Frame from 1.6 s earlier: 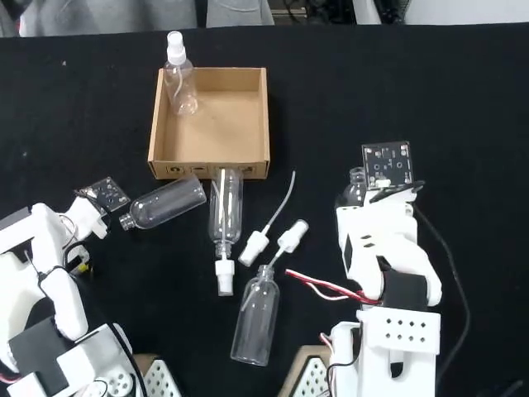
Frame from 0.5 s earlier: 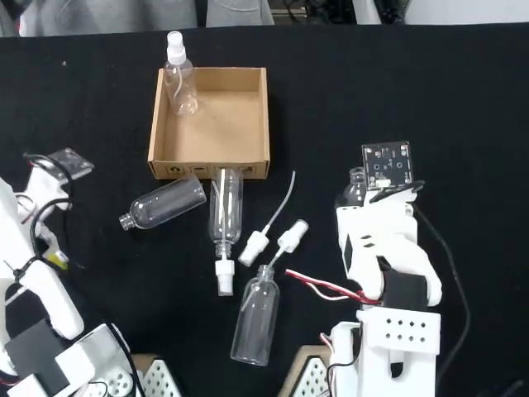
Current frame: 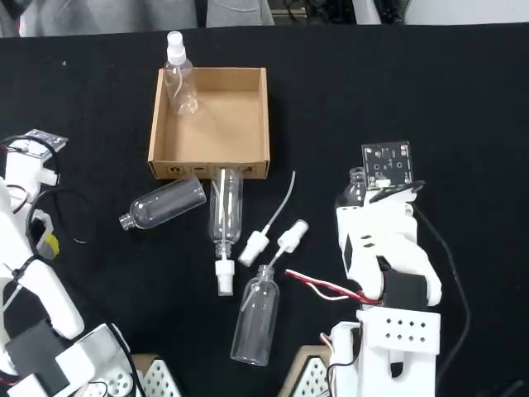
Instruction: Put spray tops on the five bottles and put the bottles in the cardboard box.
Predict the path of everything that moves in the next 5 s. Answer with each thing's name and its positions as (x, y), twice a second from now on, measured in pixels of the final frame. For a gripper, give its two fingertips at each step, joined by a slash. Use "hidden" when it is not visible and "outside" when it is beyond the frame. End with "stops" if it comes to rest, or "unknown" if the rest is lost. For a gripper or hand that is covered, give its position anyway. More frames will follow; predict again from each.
clear plastic bottle: (354, 201) (354, 201) (354, 201) (353, 201) (353, 201) (352, 201) (352, 201) (353, 201) (323, 202) (312, 201) (290, 195)
white spray top with tube: (51, 235) (58, 218) (65, 200) (81, 191) (100, 184) (119, 178) (124, 172) (127, 176) (127, 178) (120, 168) (118, 144)
left gripper: (57, 251)/(48, 235) (63, 224)/(51, 218) (69, 196)/(54, 200) (85, 180)/(70, 187) (102, 166)/(89, 175) (120, 152)/(108, 164) (123, 145)/(110, 157) (126, 149)/(113, 162) (126, 151)/(114, 163) (119, 140)/(107, 152) (110, 113)/(100, 128)
right gripper: (338, 203)/(370, 199) (338, 203)/(370, 199) (338, 203)/(370, 199) (338, 203)/(370, 199) (337, 203)/(369, 199) (337, 203)/(369, 199) (336, 203)/(368, 197) (338, 206)/(367, 196) (308, 209)/(337, 196) (297, 208)/(327, 195) (274, 202)/(304, 187)

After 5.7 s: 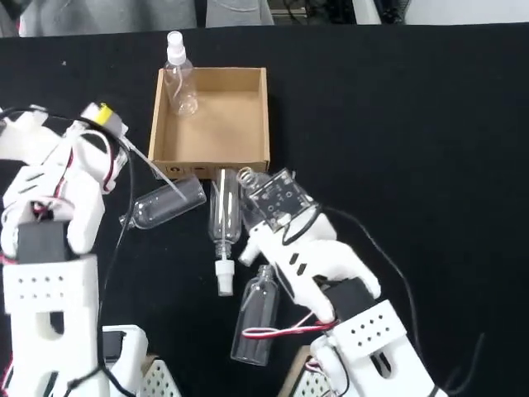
clear plastic bottle: (261, 201) (243, 218) (240, 222) (240, 222) (240, 222) (240, 222) (240, 222) (240, 222) (240, 222) (240, 222) (244, 220)
white spray top with tube: (117, 132) (113, 140) (117, 144) (133, 150) (139, 155) (150, 161) (160, 167) (175, 173) (192, 180) (210, 186) (216, 185)
left gripper: (103, 103)/(95, 118) (97, 113)/(90, 127) (101, 116)/(95, 130) (120, 122)/(112, 136) (127, 127)/(119, 141) (140, 134)/(131, 147) (153, 141)/(143, 153) (170, 150)/(158, 160) (191, 159)/(177, 167) (213, 169)/(195, 175) (216, 168)/(190, 175)
right gripper: (246, 210)/(274, 191) (228, 228)/(255, 206) (223, 232)/(251, 209) (223, 232)/(251, 209) (223, 233)/(251, 209) (221, 233)/(250, 209) (219, 233)/(250, 209) (218, 233)/(250, 209) (217, 233)/(250, 209) (217, 233)/(250, 209) (219, 227)/(253, 204)

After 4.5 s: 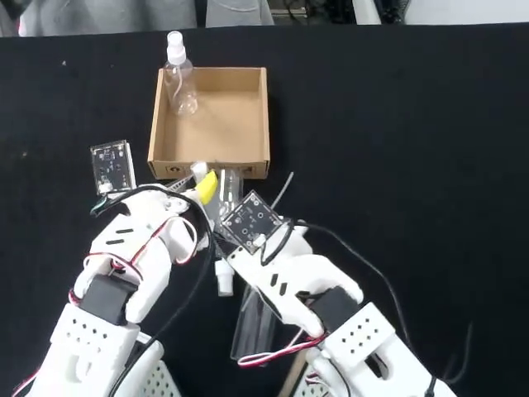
clear plastic bottle: (240, 222) (245, 220) (249, 218) (255, 214) (263, 214) (267, 226) (254, 230) (252, 226) (252, 227) (254, 228) (257, 227)
white spray top with tube: (211, 187) (216, 184) (222, 182) (229, 176) (241, 176) (244, 189) (230, 199) (239, 208) (245, 218) stops
left gripper: (214, 170)/(196, 175) (216, 168)/(189, 175) (218, 167)/(183, 175) (218, 167)/(179, 175) (209, 163)/(171, 172) (193, 152)/(157, 163) (207, 160)/(170, 168) (230, 179)/(192, 179) (230, 179)/(191, 179) (202, 171)/(164, 175) (164, 172)/(129, 184)
right gripper: (217, 233)/(250, 209) (220, 227)/(253, 204) (223, 221)/(256, 198) (229, 214)/(262, 190) (241, 214)/(273, 185) (241, 224)/(274, 192) (228, 231)/(260, 199) (229, 231)/(262, 200) (229, 234)/(261, 203) (230, 237)/(263, 206) (235, 237)/(267, 206)

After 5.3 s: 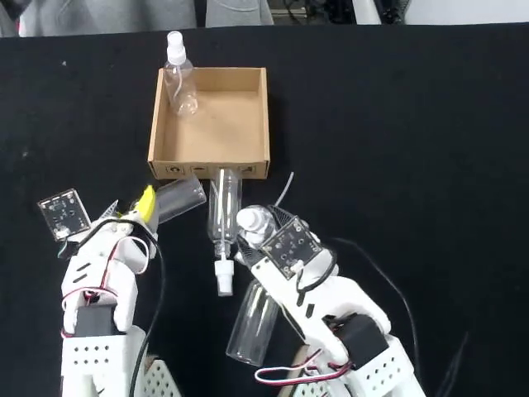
clear plastic bottle: (258, 227) (258, 225) (257, 222) (252, 211) (248, 197) (237, 171) (224, 154) (212, 143) (201, 132) (189, 119) (180, 109)
white spray top with tube: (250, 219) (251, 217) (253, 213) (251, 209) (247, 197) (233, 166) (217, 143) (202, 126) (190, 112) (177, 97) (169, 85)
right gripper: (236, 236)/(268, 205) (237, 235)/(269, 205) (237, 232)/(270, 200) (232, 225)/(267, 191) (227, 211)/(263, 177) (214, 183)/(251, 149) (202, 162)/(238, 131) (191, 150)/(226, 123) (180, 137)/(215, 113) (169, 123)/(203, 102) (161, 112)/(195, 93)

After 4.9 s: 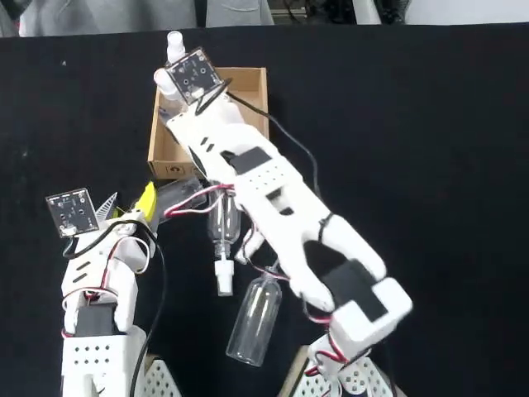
white spray top with tube: (168, 85) (173, 83) (177, 80) (178, 77) stops
right gripper: (160, 112)/(194, 93) (162, 108)/(196, 91) (164, 103)/(198, 89) (163, 99)/(197, 87) (166, 100)/(200, 87) (169, 105)/(202, 91) (170, 111)/(203, 97) (170, 117)/(203, 102) (171, 117)/(207, 103) (184, 126)/(219, 110) (196, 137)/(231, 122)

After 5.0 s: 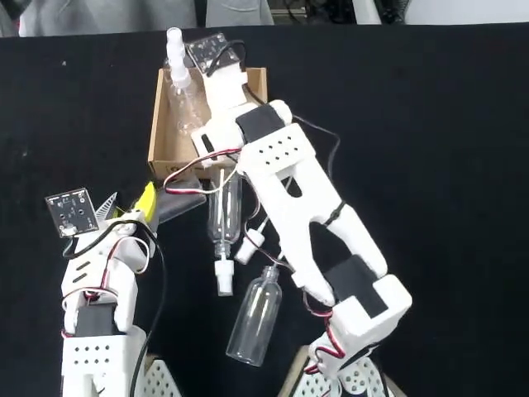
clear plastic bottle: (225, 209) (225, 209) (225, 209) (225, 209) (225, 209) (222, 211) (219, 211) (229, 202) (242, 189) (281, 187) (331, 200)
white spray top with tube: (224, 260) (224, 260) (224, 260) (224, 260) (225, 260) (223, 260) (218, 264) (215, 269) (217, 271) (226, 274) (237, 278)
clear plastic bottle: (165, 203) (165, 203) (165, 203) (165, 203) (165, 203) (161, 204) (155, 206) stops
right gripper: (196, 137)/(231, 122) (209, 161)/(243, 146) (202, 186)/(238, 172) (199, 203)/(236, 190) (201, 207)/(238, 195) (203, 210)/(236, 200) (205, 208)/(235, 203) (215, 197)/(245, 198) (230, 181)/(259, 188) (272, 175)/(297, 190) (325, 186)/(347, 208)

